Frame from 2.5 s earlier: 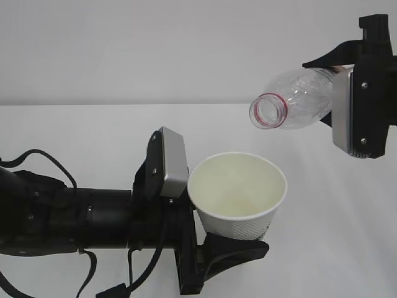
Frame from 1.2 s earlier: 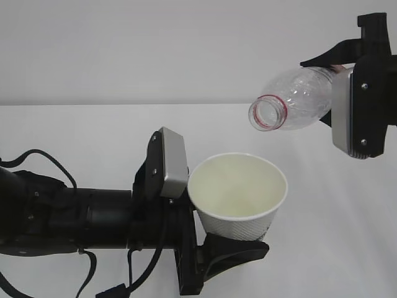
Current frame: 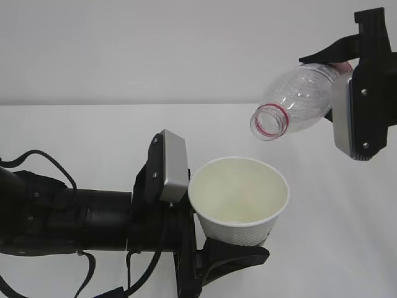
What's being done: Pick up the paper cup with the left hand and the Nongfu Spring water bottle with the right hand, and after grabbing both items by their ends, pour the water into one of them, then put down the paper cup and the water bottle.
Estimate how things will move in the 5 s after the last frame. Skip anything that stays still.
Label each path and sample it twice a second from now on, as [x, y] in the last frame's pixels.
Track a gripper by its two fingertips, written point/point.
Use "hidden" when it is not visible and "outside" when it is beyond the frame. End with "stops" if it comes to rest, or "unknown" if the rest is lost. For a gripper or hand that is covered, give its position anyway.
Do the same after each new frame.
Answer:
clear plastic water bottle: [301, 97] [302, 93] [303, 89] stops
robot's right gripper: [306, 101]/[302, 64] [306, 94]/[303, 55] [306, 89]/[303, 50] stops

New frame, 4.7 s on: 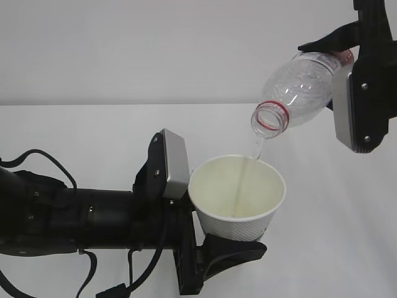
robot's left gripper: [246, 205]/[261, 247] [246, 205]/[261, 247] [246, 205]/[261, 247] [246, 205]/[261, 247] [246, 206]/[261, 248] [246, 206]/[261, 248] [246, 207]/[261, 250] [246, 207]/[261, 250] [247, 206]/[262, 249] [248, 211]/[262, 256] [248, 212]/[262, 257]

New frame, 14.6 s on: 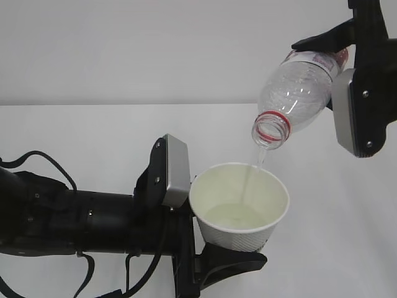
robot's right gripper: [302, 86]/[296, 48] [302, 86]/[296, 48] [302, 85]/[296, 48] [302, 85]/[296, 47] [302, 84]/[296, 46] [302, 83]/[296, 45] [302, 81]/[297, 44] [302, 81]/[297, 43] [302, 80]/[297, 42] [303, 77]/[298, 40] [303, 77]/[298, 39]

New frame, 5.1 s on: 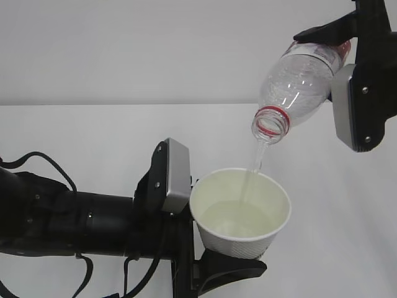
white paper cup: [240, 212] [241, 212] [243, 211] [248, 218] [250, 221] [250, 218] stops
clear plastic water bottle: [301, 85] [301, 86] [302, 88] [302, 88] [303, 86] [301, 81] [299, 73] [297, 65] [296, 55] [297, 47] [297, 43]
robot's left gripper: [250, 218]/[262, 265] [250, 218]/[262, 265] [251, 216]/[263, 263] [260, 226]/[271, 277] [260, 226]/[271, 276] [258, 223]/[271, 271] stops
robot's right gripper: [303, 77]/[298, 39] [304, 77]/[298, 39] [305, 77]/[298, 40] [305, 77]/[298, 40] [305, 76]/[298, 40] [303, 72]/[298, 34] [300, 73]/[299, 33] [298, 73]/[301, 32] [296, 73]/[302, 32] stops

